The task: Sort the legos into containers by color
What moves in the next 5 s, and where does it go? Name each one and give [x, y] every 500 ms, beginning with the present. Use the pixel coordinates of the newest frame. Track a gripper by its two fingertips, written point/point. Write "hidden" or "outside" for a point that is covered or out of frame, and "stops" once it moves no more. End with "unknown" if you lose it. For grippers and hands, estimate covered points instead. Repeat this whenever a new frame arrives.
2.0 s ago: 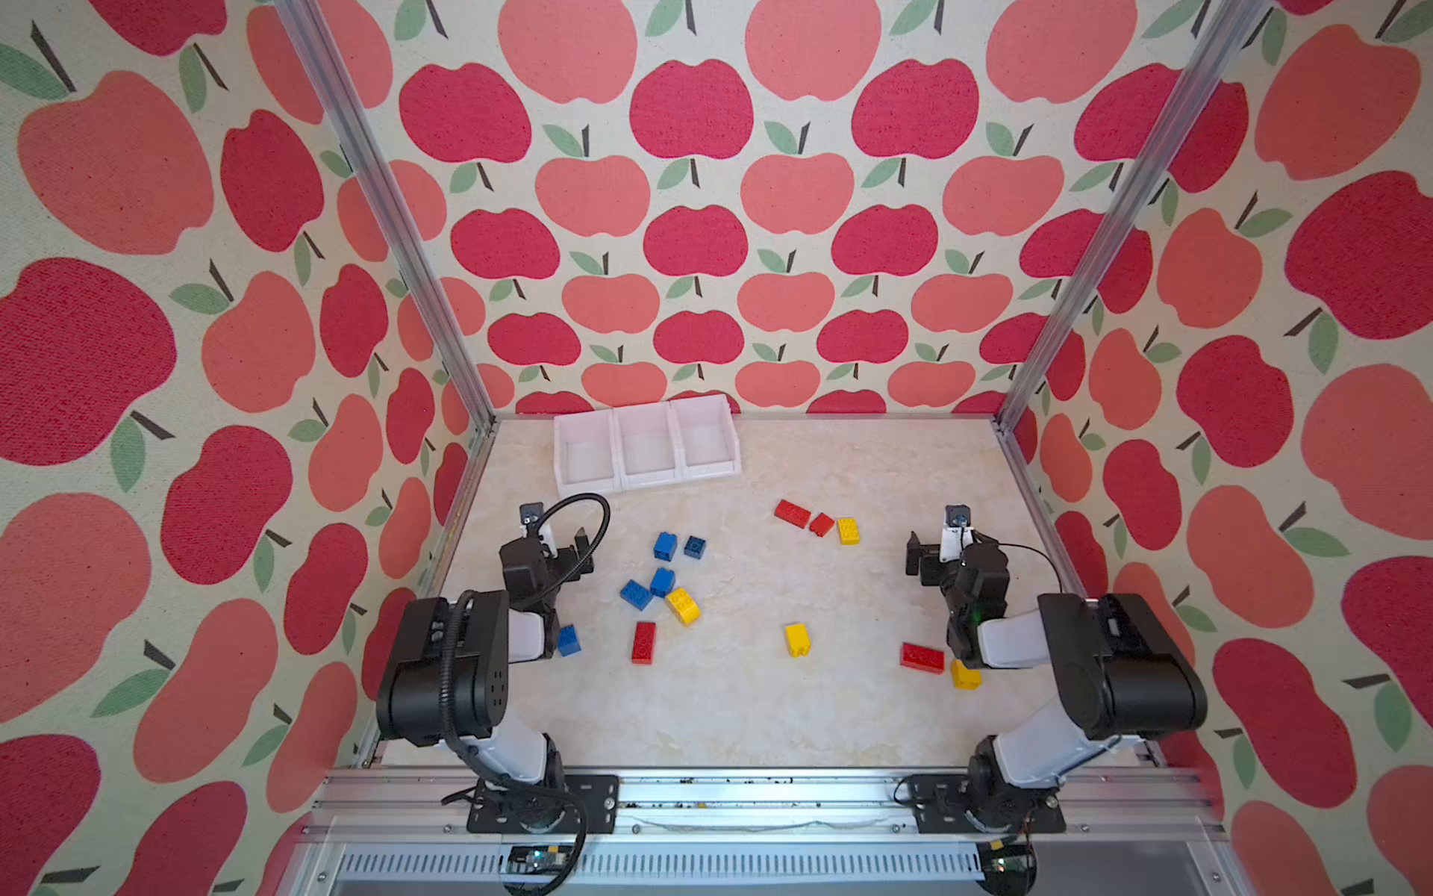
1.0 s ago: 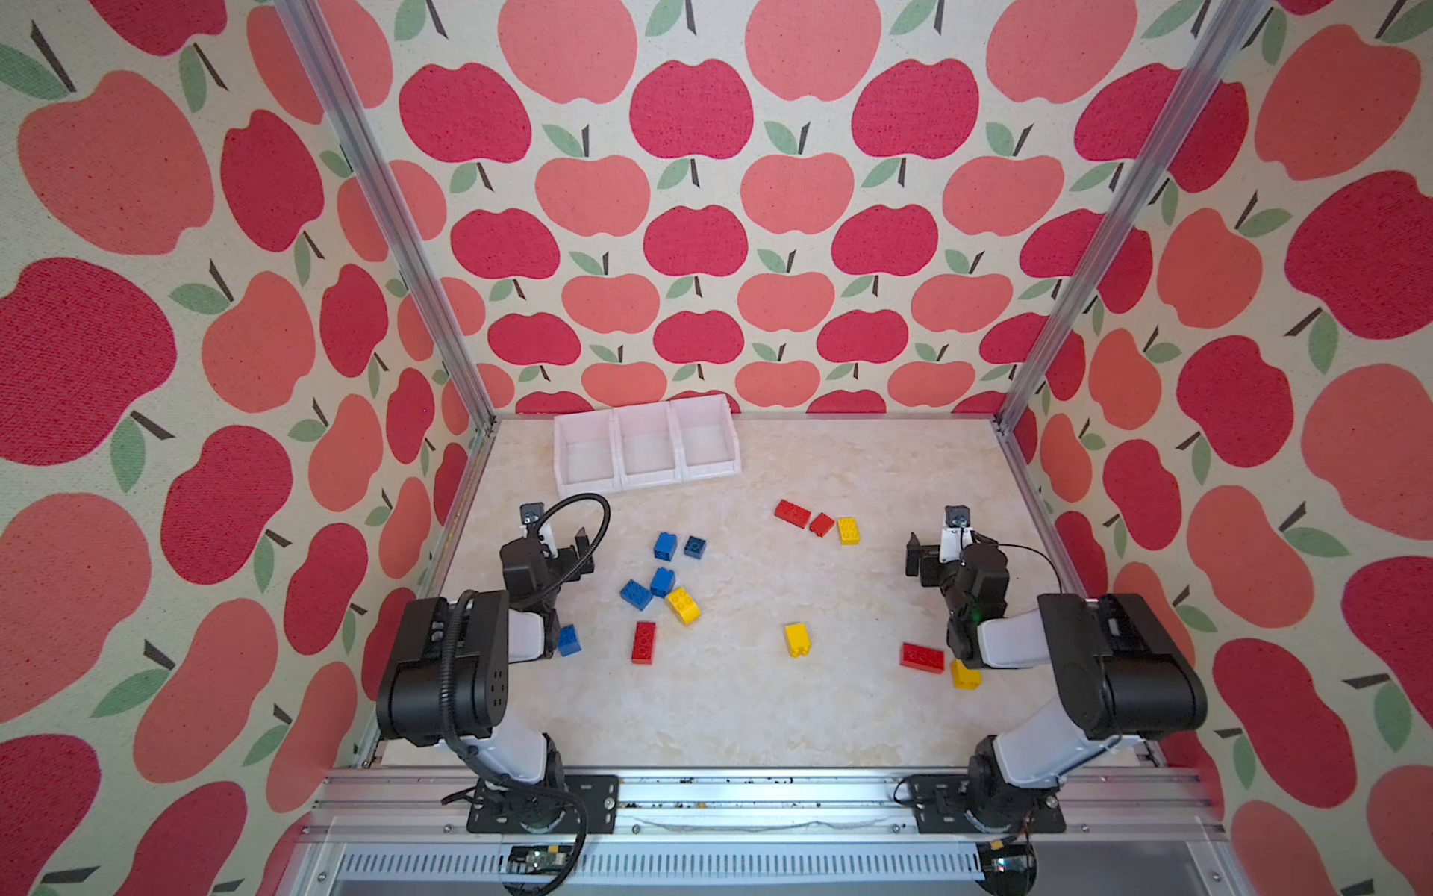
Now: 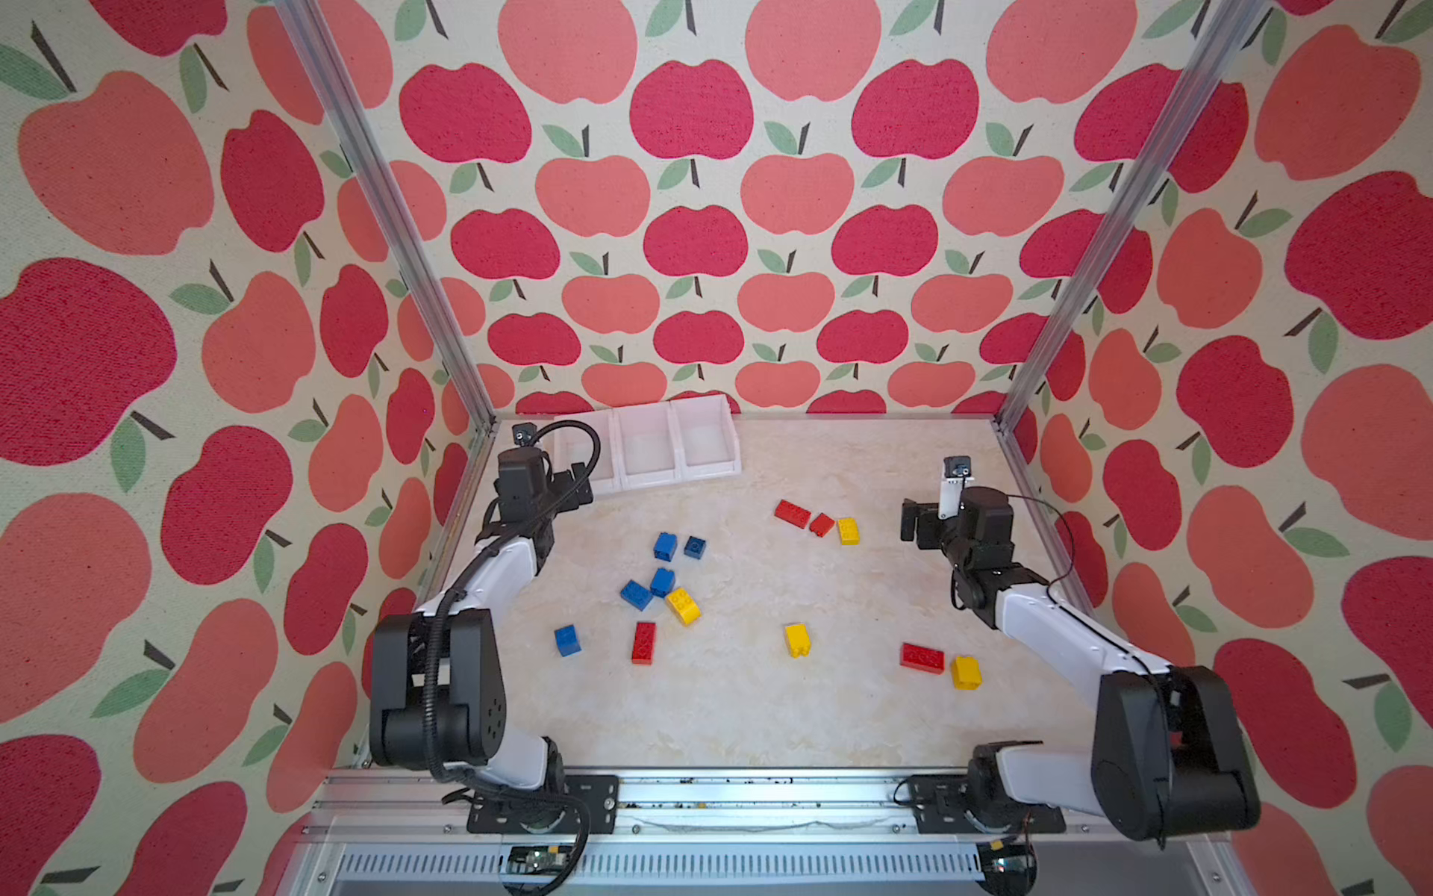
white three-compartment tray: [647, 446] [647, 446] [650, 446] [666, 450] [689, 458] [713, 465] [722, 476] stops
robot's left gripper: [529, 479]/[582, 469] [581, 459]/[617, 449] [615, 455]/[636, 449] [624, 456]/[635, 453] [658, 466]/[669, 464] [678, 479]/[689, 477] [687, 488]/[699, 486] [687, 504]/[709, 500] [681, 483]/[721, 475] [662, 504]/[710, 493] [649, 512]/[696, 498]
robot's right gripper: [906, 502]/[963, 500] [900, 509]/[956, 509] [898, 512]/[955, 513] [899, 512]/[955, 513] [903, 509]/[961, 511] [909, 515]/[967, 517] [911, 517]/[970, 519] [910, 521]/[969, 524] [906, 540]/[963, 549] [916, 589]/[975, 615] [949, 629]/[999, 677]

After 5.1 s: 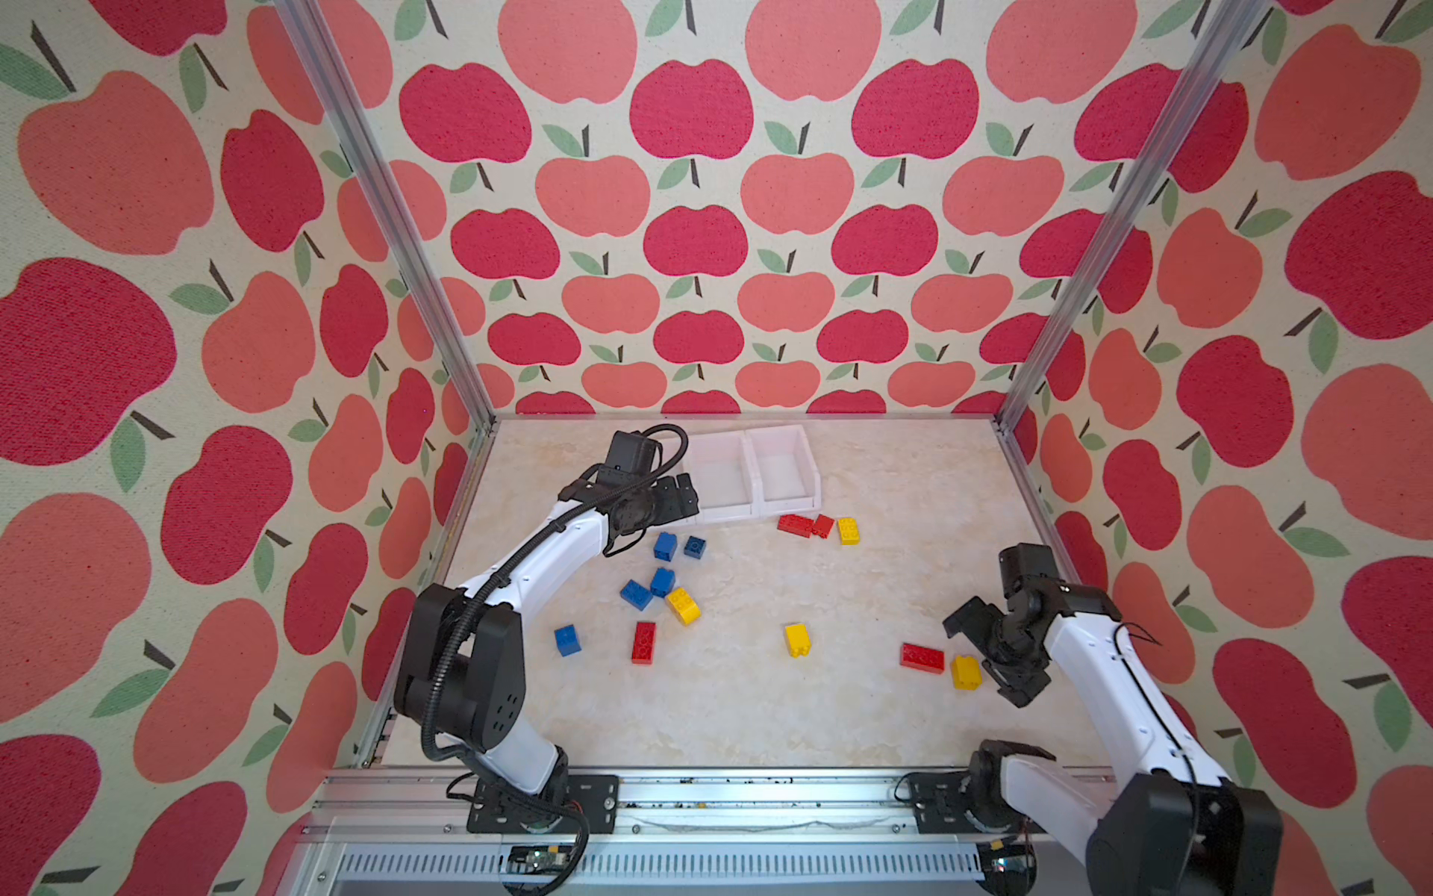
square yellow lego: [965, 672] [965, 672] [965, 672] [965, 670] [952, 634] hidden hidden hidden [779, 475] stops
robot's left gripper: [649, 512]/[696, 498] [646, 510]/[692, 495] [645, 510]/[692, 494] [644, 507]/[691, 491] [639, 510]/[687, 494] [625, 531]/[673, 513] [607, 540]/[655, 519] [604, 548]/[652, 526] [601, 550]/[649, 527] [604, 569]/[648, 545] [615, 593]/[646, 565]
robot's right gripper: [951, 637]/[998, 691] [953, 655]/[977, 708] [954, 649]/[972, 696] [956, 657]/[966, 683] [955, 626]/[969, 652] [883, 543]/[904, 559] [807, 475]/[828, 483] [777, 463]/[797, 469] [765, 461]/[796, 470] [769, 473]/[804, 481] [798, 516]/[841, 523]

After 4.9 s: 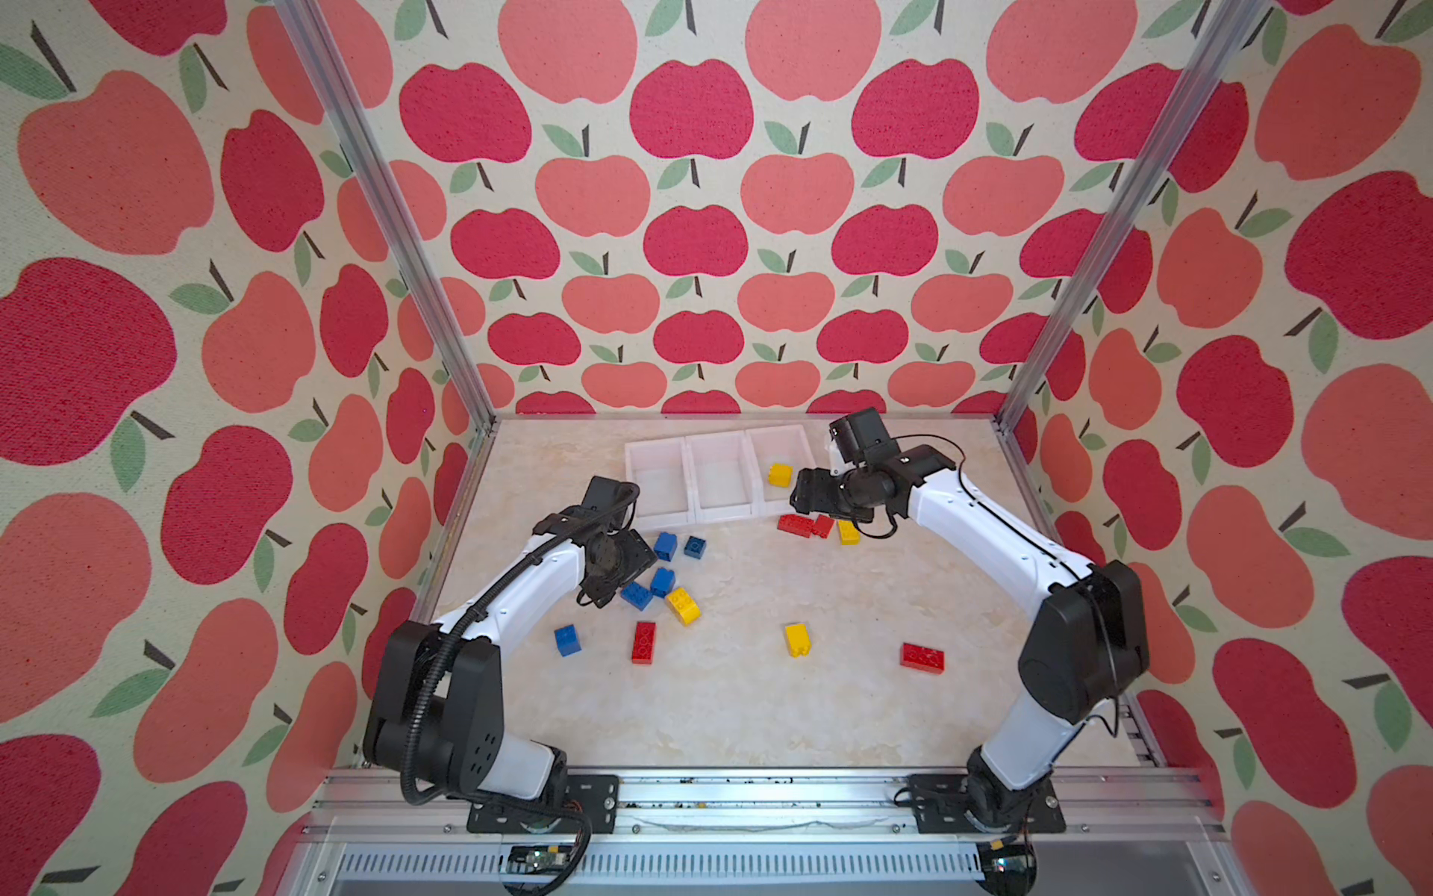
rectangular blue lego: [636, 594] [636, 594] [638, 596] [634, 598] hidden hidden [654, 493] [652, 502] [652, 504] hidden hidden
robot's left gripper: [615, 590]/[647, 562] [616, 602]/[643, 577] [623, 605]/[645, 586] [627, 603]/[640, 591] [619, 561]/[634, 550] [634, 479]/[650, 472] [644, 481]/[662, 475] [636, 479]/[668, 469] [640, 482]/[681, 468] [642, 513]/[690, 495] [646, 520]/[693, 499]
robot's right gripper: [792, 501]/[833, 509] [814, 543]/[860, 552] [825, 542]/[872, 554] [831, 547]/[878, 560] [837, 555]/[883, 570] [838, 558]/[883, 573] [839, 557]/[885, 573] [840, 558]/[886, 574] [864, 593]/[919, 612] [889, 633]/[950, 655] [897, 648]/[957, 671]

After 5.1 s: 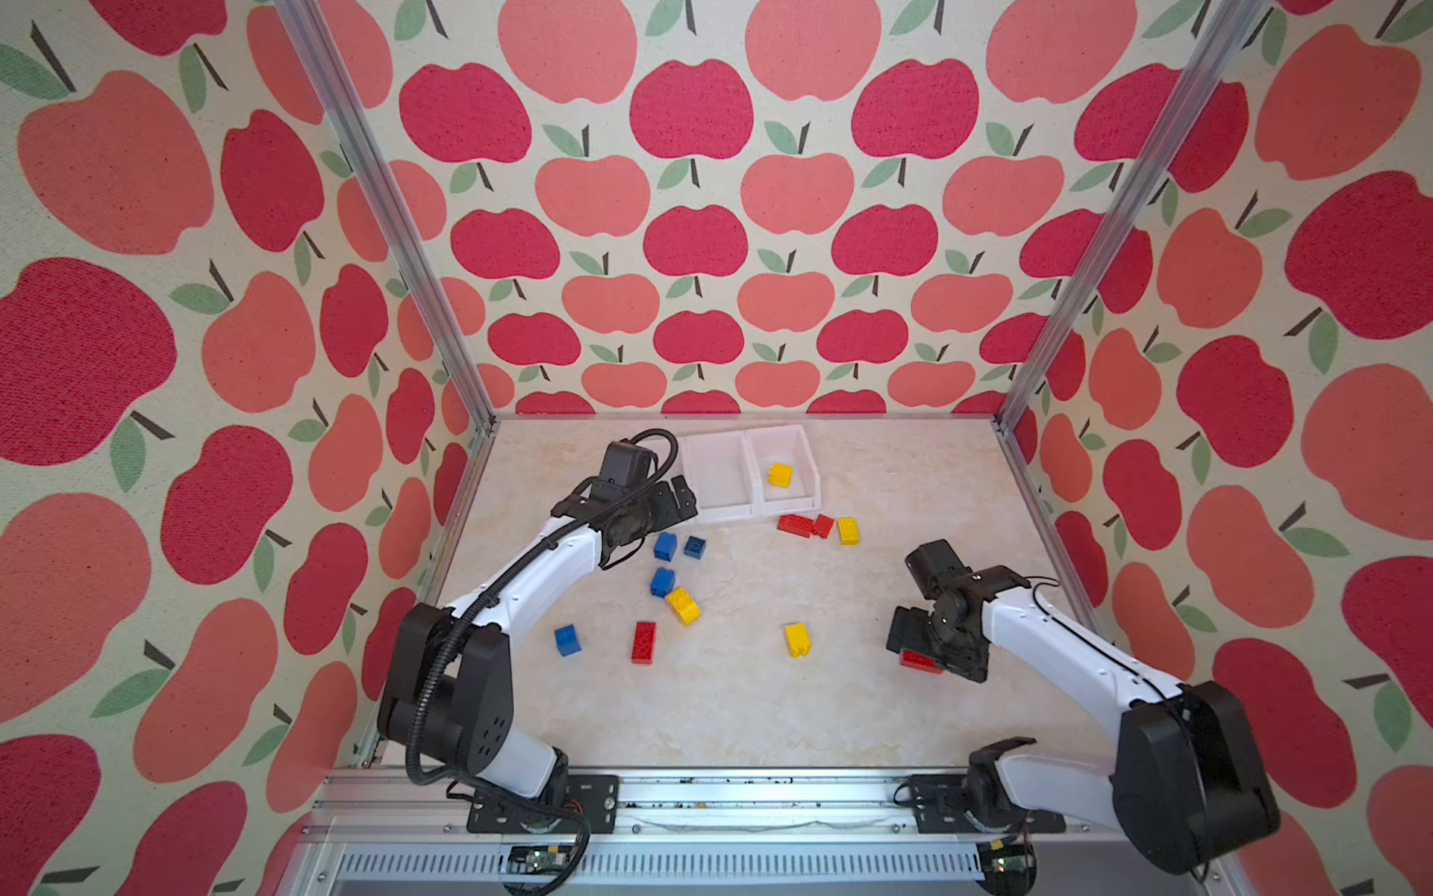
long red lego: [923, 656] [923, 656] [923, 656] hidden hidden hidden hidden [721, 495] stops
robot's left gripper: [646, 519]/[694, 498] [647, 520]/[694, 500] [646, 524]/[693, 503] [631, 527]/[677, 505] [609, 545]/[653, 518] [602, 554]/[647, 526] [598, 555]/[642, 527] [596, 556]/[641, 527] [593, 564]/[639, 535] [586, 577]/[634, 547] [565, 607]/[608, 579]
robot's right gripper: [897, 649]/[955, 671] [898, 654]/[946, 672] [903, 657]/[943, 672] [872, 615]/[911, 625] [790, 547]/[827, 546] [730, 496]/[764, 491] [706, 480]/[737, 474] [701, 485]/[741, 476] [701, 490]/[742, 481] [727, 520]/[770, 511] [756, 562]/[801, 555]

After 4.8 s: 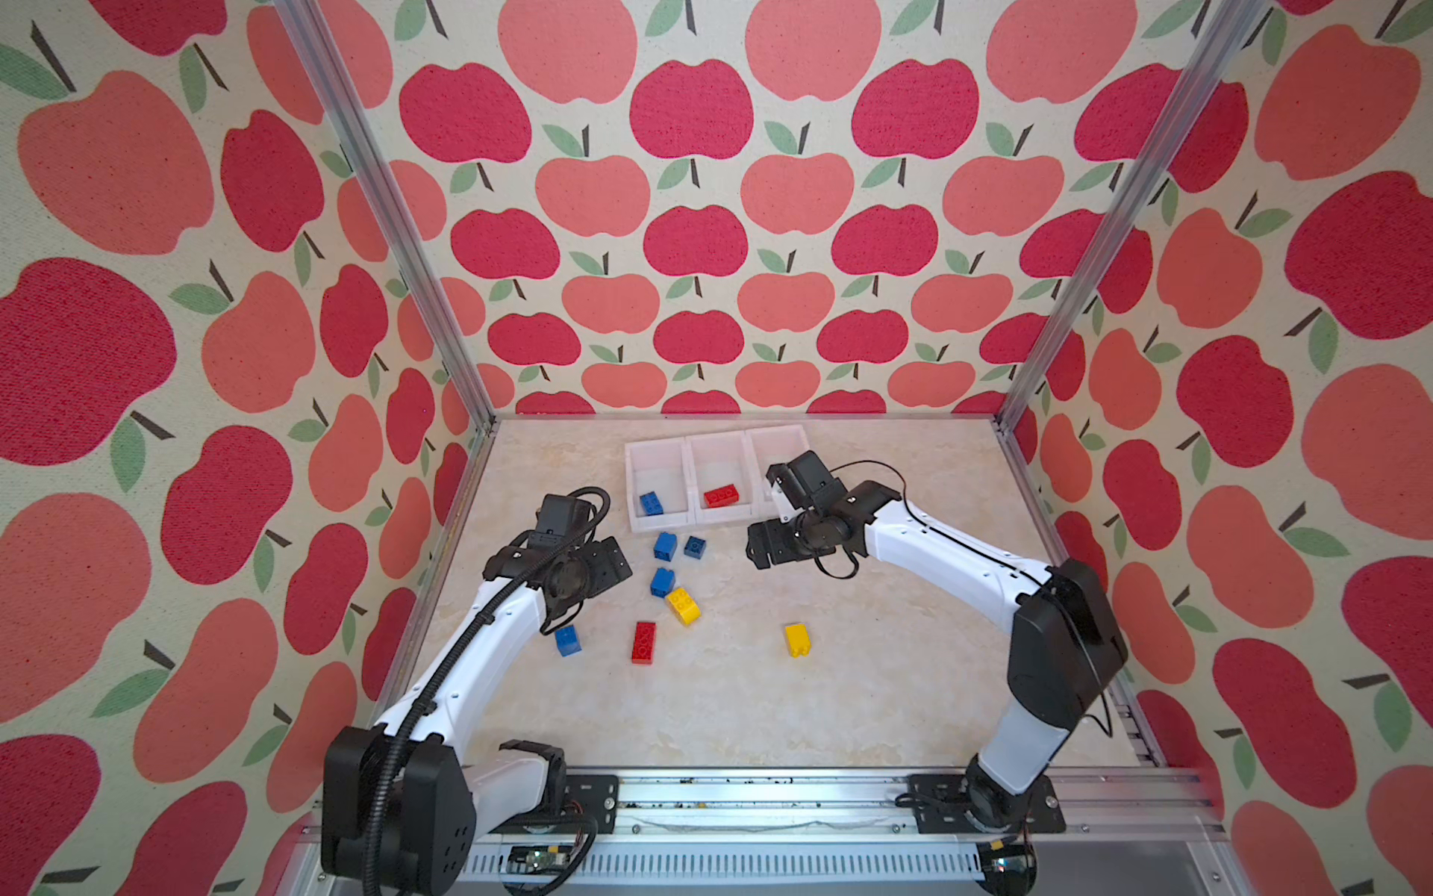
square blue lego: [566, 641] [566, 641] [569, 641] [571, 641] hidden hidden hidden [663, 497] stops
robot's left gripper: [573, 593]/[621, 566] [554, 625]/[591, 600] [551, 651]/[583, 630] [562, 648]/[580, 636] [572, 634]/[589, 624] [627, 534]/[645, 529] [656, 482]/[673, 480] [655, 481]/[680, 478] [654, 480]/[683, 476] [644, 485]/[682, 475] [629, 517]/[670, 502]
robot's right gripper: [748, 553]/[793, 545] [759, 560]/[805, 554] [764, 556]/[811, 551] [770, 556]/[817, 552] [778, 564]/[826, 561] [787, 572]/[835, 572] [792, 571]/[841, 571] [797, 571]/[847, 571] [799, 571]/[848, 571] [789, 586]/[837, 585] [777, 626]/[819, 621]

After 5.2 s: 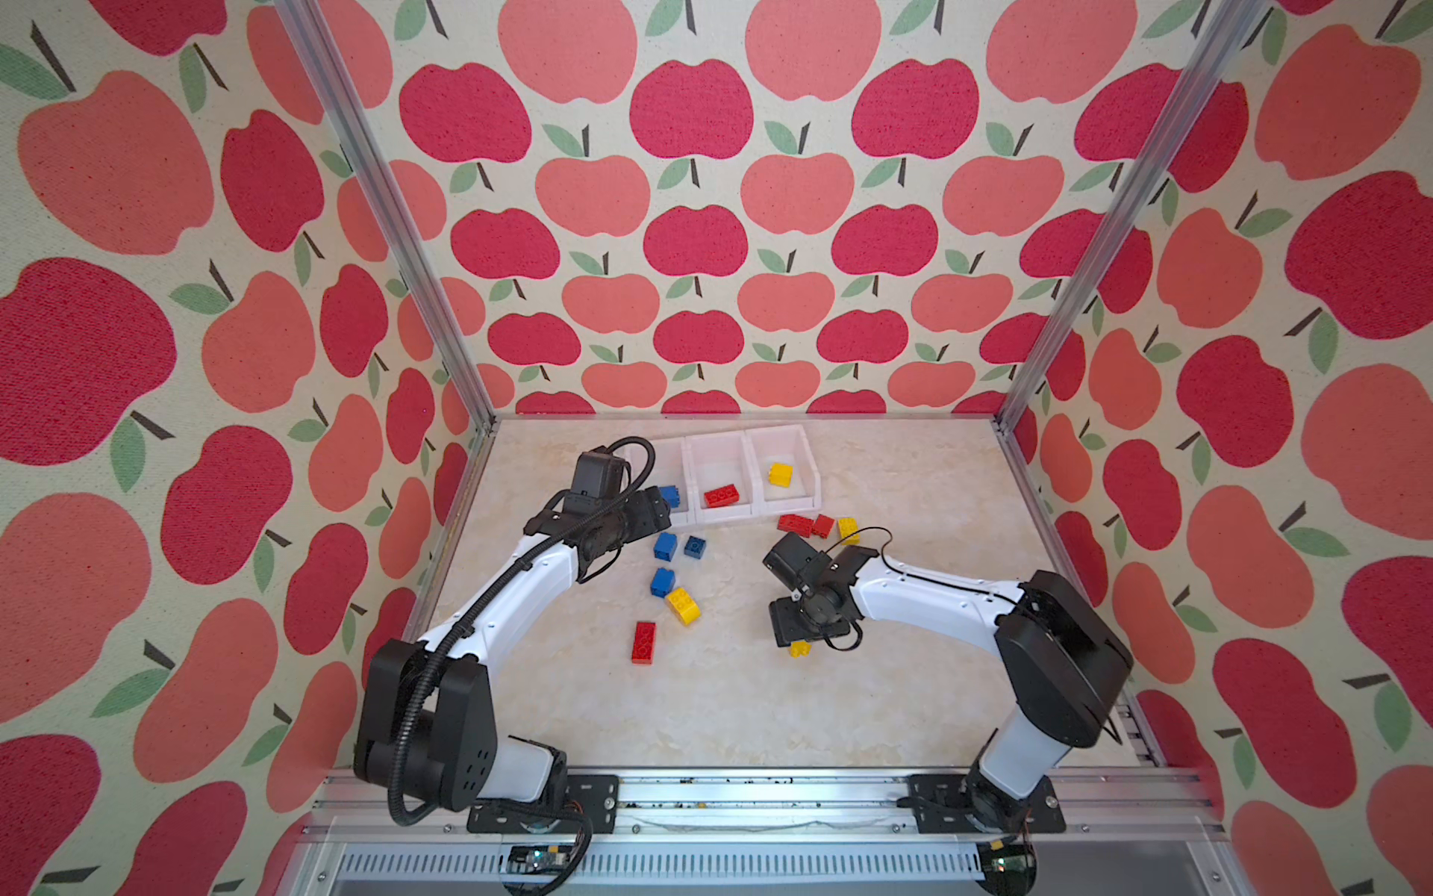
rectangular yellow lego: [797, 638] [801, 638] [800, 625] hidden hidden hidden [790, 475] [786, 485] stops
robot's right gripper: [778, 635]/[816, 629] [789, 640]/[810, 637] [792, 634]/[811, 631] [801, 562]/[820, 560] [800, 495]/[818, 493] [789, 465]/[806, 462] [787, 467]/[807, 464] [785, 469]/[811, 464] [800, 477]/[834, 472] [831, 516]/[865, 512] [843, 530]/[875, 528]

